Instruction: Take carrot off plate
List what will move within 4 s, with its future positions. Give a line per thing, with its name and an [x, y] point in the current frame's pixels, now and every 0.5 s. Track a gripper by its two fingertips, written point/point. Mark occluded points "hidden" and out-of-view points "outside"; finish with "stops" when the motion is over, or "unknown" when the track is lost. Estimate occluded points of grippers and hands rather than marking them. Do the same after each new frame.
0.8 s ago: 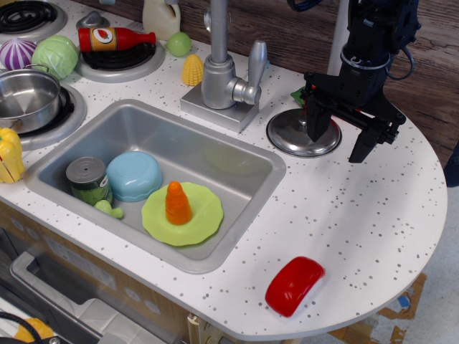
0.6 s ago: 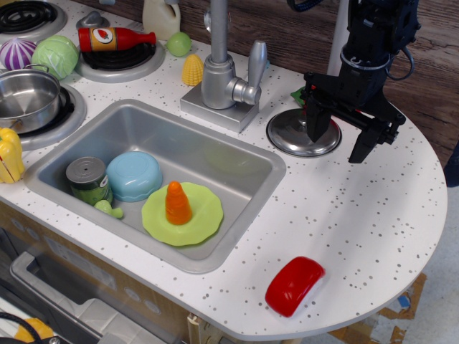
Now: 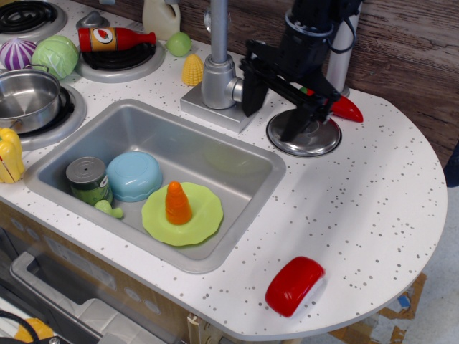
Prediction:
orange toy carrot: [178, 205] [178, 205] [178, 205] [178, 205] [177, 205] [175, 204] [145, 205] [129, 213] [128, 218]
black gripper: [248, 115]/[285, 140] [181, 133]/[220, 153] [146, 157]/[186, 174] [154, 188]/[193, 202] [153, 199]/[186, 211] [156, 200]/[179, 209] [126, 201]/[148, 209] [108, 211]/[131, 220] [108, 215]/[131, 226]

